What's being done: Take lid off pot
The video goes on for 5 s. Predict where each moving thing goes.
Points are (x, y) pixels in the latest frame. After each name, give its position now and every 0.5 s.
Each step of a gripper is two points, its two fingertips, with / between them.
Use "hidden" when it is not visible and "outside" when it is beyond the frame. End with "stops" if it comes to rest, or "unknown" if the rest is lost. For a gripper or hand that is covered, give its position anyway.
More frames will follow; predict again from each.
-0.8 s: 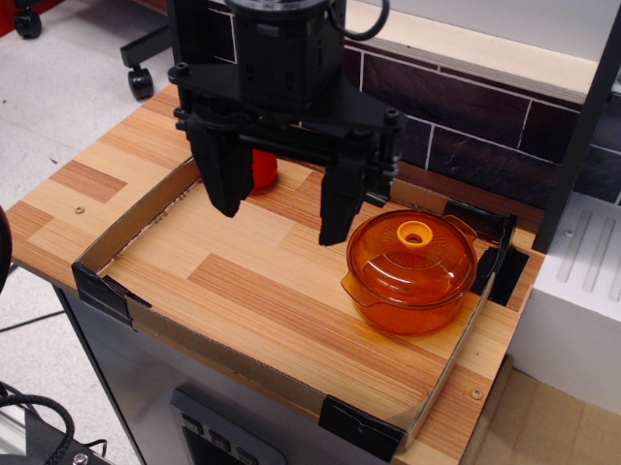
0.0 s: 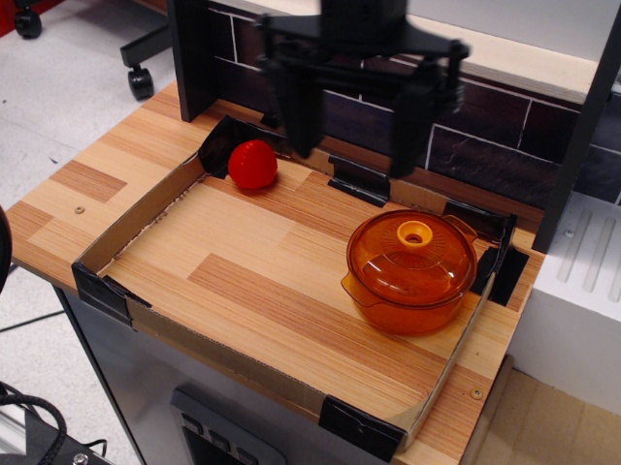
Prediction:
orange transparent pot lid: (411, 257) (411, 257) (411, 257) (411, 257) (411, 257) (411, 257) (413, 257) (412, 257) (405, 218) (348, 182) (278, 171)
black robot gripper: (304, 156)/(400, 176) (376, 152)/(467, 166) (401, 234)/(495, 257) (398, 255)/(485, 274) (375, 244)/(462, 260) (378, 245)/(463, 261) (388, 242)/(446, 253) (392, 241)/(435, 249) (382, 197)/(428, 203) (322, 158)/(366, 163) (250, 148)/(292, 153)

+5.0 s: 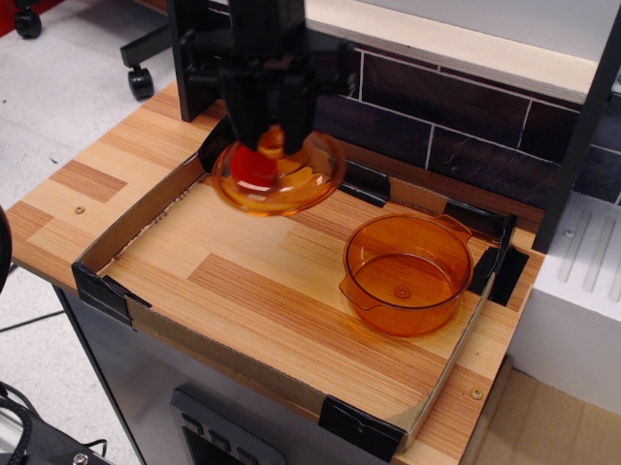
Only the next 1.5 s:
orange transparent pot lid: (278, 171) (269, 216) (264, 243) (264, 243)
black robot gripper: (250, 148)/(292, 153) (237, 175)/(282, 183) (226, 189)/(278, 201) (217, 185)/(283, 201)

